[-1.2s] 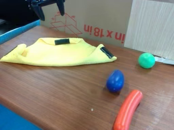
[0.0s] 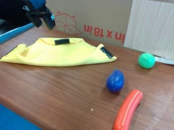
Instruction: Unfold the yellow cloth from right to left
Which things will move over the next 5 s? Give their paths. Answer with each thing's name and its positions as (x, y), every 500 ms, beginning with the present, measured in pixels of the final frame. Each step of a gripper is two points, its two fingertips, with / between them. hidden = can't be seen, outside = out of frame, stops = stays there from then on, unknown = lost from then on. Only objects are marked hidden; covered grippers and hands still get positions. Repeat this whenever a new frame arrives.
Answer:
yellow cloth: (59, 53) (60, 53) (60, 53) (60, 53) (62, 53) (63, 52) (63, 52) (63, 52) (62, 53) (62, 53) (59, 56)
black robot gripper: (38, 27)/(51, 30) (44, 32)/(57, 35) (50, 36)/(62, 41) (56, 39)/(67, 46) (58, 37)/(70, 44) (59, 37)/(69, 43) (59, 40)/(66, 44) (59, 43)/(62, 46) (53, 49)/(56, 52) (48, 56)/(51, 58) (48, 67)/(50, 70)

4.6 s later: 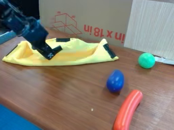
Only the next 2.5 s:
yellow cloth: (61, 53) (58, 57) (55, 61) (52, 64) (53, 63) (51, 65)
black robot gripper: (47, 57)/(49, 60) (48, 70)/(50, 73) (49, 83)/(51, 86) (52, 95)/(54, 97) (55, 85)/(57, 88) (48, 84)/(50, 87)

